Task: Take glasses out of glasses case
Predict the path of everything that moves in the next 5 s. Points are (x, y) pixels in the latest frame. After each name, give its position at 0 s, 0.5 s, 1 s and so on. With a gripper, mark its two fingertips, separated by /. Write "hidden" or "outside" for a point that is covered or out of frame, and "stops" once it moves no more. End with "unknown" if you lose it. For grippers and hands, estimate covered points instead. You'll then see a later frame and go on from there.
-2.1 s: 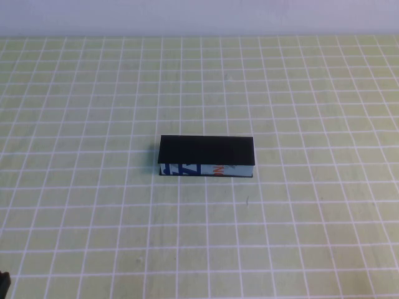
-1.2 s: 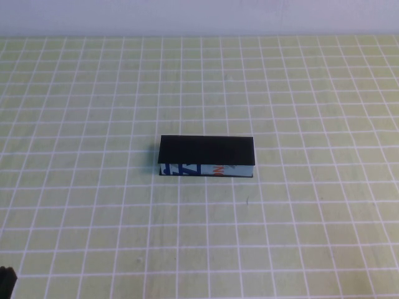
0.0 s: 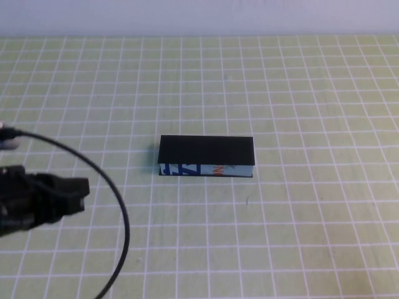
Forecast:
robot's left gripper: (84, 192)/(84, 192) (140, 99)/(140, 99) (167, 100)/(167, 100) (192, 112)/(192, 112) (188, 128)/(188, 128) (184, 137)/(184, 137) stops
robot's right gripper: outside outside outside outside (392, 206)/(392, 206) (282, 162)/(282, 162) (226, 172)/(231, 156) (214, 171)/(219, 153) (213, 170)/(216, 154) (212, 164)/(215, 152) (213, 159)/(214, 153)

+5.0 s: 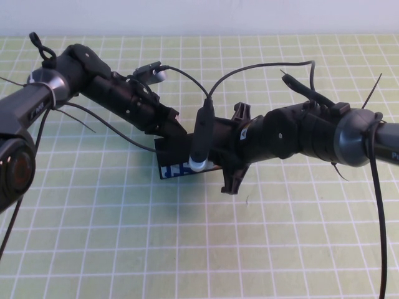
robot's left gripper: (184, 139)/(184, 139) (183, 130)/(183, 130) (154, 67)/(154, 67) (173, 162)/(173, 162) (177, 147)/(177, 147) (173, 137)/(173, 137) (163, 112)/(163, 112) (182, 92)/(182, 92) (182, 110)/(182, 110) (184, 116)/(184, 116) (182, 119)/(182, 119)
robot's right gripper: (213, 159)/(214, 153) (212, 145)/(212, 144) (210, 141)/(210, 141) (209, 140)/(209, 140) (207, 131)/(207, 131) (205, 134)/(205, 134) (202, 158)/(209, 140) (202, 158)/(209, 140) (202, 159)/(209, 141) (205, 157)/(211, 139) (206, 157)/(212, 140)

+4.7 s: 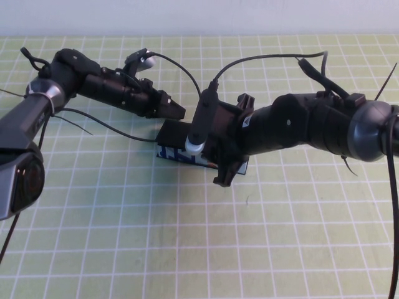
black glasses case with blue printed sides: (203, 147) (202, 147) (204, 149) (206, 151) (207, 149) (205, 144) (202, 141) (201, 139) stops
robot's left gripper: (183, 118)/(183, 118) (181, 118)/(181, 118) (174, 128)/(174, 128) (173, 126)/(173, 126) (173, 126)/(173, 126) (173, 126)/(173, 126) (173, 125)/(173, 125) (152, 75)/(152, 75) (159, 133)/(159, 133) (179, 137)/(179, 137) (177, 129)/(177, 129)
robot's right gripper: (205, 156)/(211, 138) (206, 156)/(212, 138) (207, 158)/(212, 141) (209, 159)/(213, 140) (209, 160)/(213, 142) (208, 147)/(211, 137) (207, 136)/(208, 131) (204, 121)/(205, 121) stops

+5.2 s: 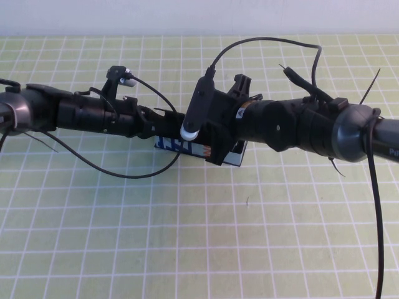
black glasses case with blue printed sides: (200, 138) (200, 138) (200, 138) (199, 134) (199, 136) (198, 134) (197, 130) stops
black-framed glasses: hidden hidden hidden hidden (199, 139) (198, 143) (197, 147) stops
robot's left gripper: (176, 127)/(176, 127) (178, 129)/(178, 129) (178, 131)/(178, 131) (179, 142)/(179, 142) (179, 143)/(179, 143) (176, 137)/(176, 137) (167, 108)/(167, 108) stops
robot's right gripper: (203, 120)/(203, 118) (184, 131)/(185, 130) (207, 139)/(207, 139) (213, 104)/(213, 104) (199, 114)/(199, 114) (199, 114)/(199, 114) (204, 112)/(204, 112) (206, 106)/(206, 106) (200, 138)/(203, 127) (191, 146)/(193, 133) (192, 141)/(194, 127)

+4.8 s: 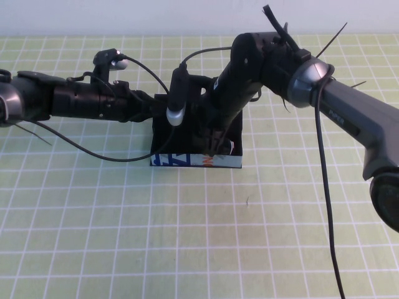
black-framed glasses: (197, 147) (197, 147) (197, 147) (199, 146) (202, 143) (207, 133) (223, 95) (287, 111) (301, 153) (287, 171) (286, 171)
robot's left gripper: (168, 109)/(168, 109) (169, 109)/(169, 109) (169, 109)/(169, 109) (170, 110)/(170, 110) (171, 111)/(171, 111) (175, 114)/(175, 114) (166, 91)/(166, 91) (141, 46)/(141, 46) (139, 78)/(139, 78) (140, 75)/(140, 75) (122, 40)/(122, 40)
robot's right gripper: (193, 144)/(195, 130) (193, 144)/(196, 130) (194, 151)/(196, 137) (194, 149)/(195, 138) (196, 147)/(196, 144) (198, 138)/(198, 137) (208, 97)/(208, 96) (294, 76)/(295, 75) (291, 154)/(293, 154) (278, 159)/(293, 161) (317, 152)/(321, 152)

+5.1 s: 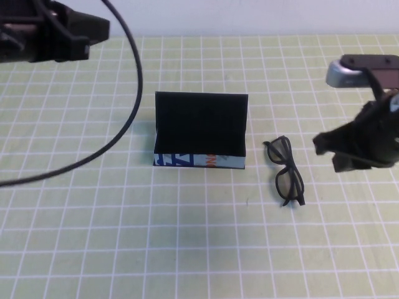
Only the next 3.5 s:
robot's left gripper: (103, 30)/(103, 30) outside outside (36, 270)/(36, 270) (39, 271)/(39, 271) (40, 272)/(40, 272) (40, 272)/(40, 272) outside
robot's right gripper: (336, 162)/(337, 162) outside outside outside outside outside outside outside

